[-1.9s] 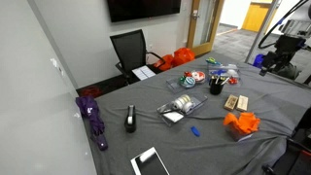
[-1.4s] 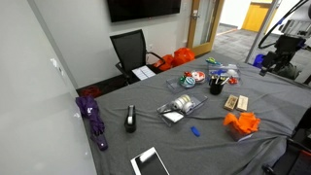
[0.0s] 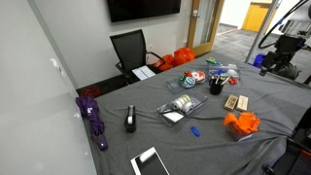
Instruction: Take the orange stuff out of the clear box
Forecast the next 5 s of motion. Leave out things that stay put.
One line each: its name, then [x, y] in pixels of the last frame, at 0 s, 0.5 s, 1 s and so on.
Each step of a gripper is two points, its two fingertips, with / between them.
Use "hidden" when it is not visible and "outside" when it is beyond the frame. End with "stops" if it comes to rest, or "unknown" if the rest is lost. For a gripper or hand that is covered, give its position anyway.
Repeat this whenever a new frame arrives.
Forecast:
gripper: [274, 72]/[262, 74] [273, 73]/[261, 75] [268, 82]/[255, 85] [264, 92]/[251, 95] [262, 102]/[249, 104] [262, 104]/[249, 106] [262, 105]/[249, 108] [261, 111]/[247, 113] [256, 114]/[243, 115] [248, 115]/[240, 115] [244, 117]/[244, 117]

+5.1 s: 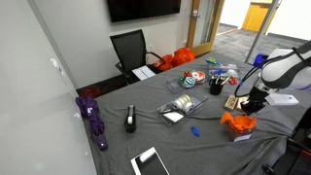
gripper: [245, 117]/[244, 117] [249, 113]/[245, 113] [248, 110]/[247, 110] [250, 111]/[250, 111] [252, 106]/[252, 106] [256, 106]/[251, 107] [259, 111]/[248, 113] [252, 115]/[241, 117] [245, 119]/[239, 120] [242, 120]/[242, 120] [243, 115]/[243, 115]

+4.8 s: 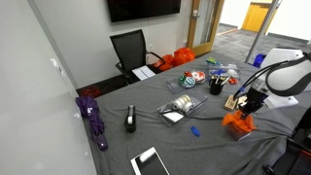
orange cloth: [244, 122] [244, 117] [236, 108] [224, 96] [211, 90] [203, 88] [201, 91] [200, 94] [199, 97] stops
gripper: [243, 117]/[243, 117] [244, 111]/[244, 111] [241, 99]/[241, 98] [228, 85]/[228, 85] [215, 80]/[214, 80] [206, 78]/[206, 78] [202, 82]/[202, 82] [200, 88]/[200, 88] [196, 93]/[196, 93] [196, 98]/[196, 98] [196, 99]/[194, 98]

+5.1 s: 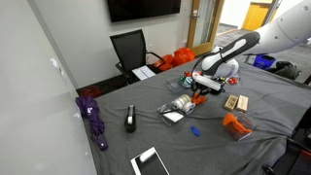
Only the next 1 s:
gripper: [197, 98]/[193, 97] [201, 92]/[191, 88] [209, 88]/[196, 82]

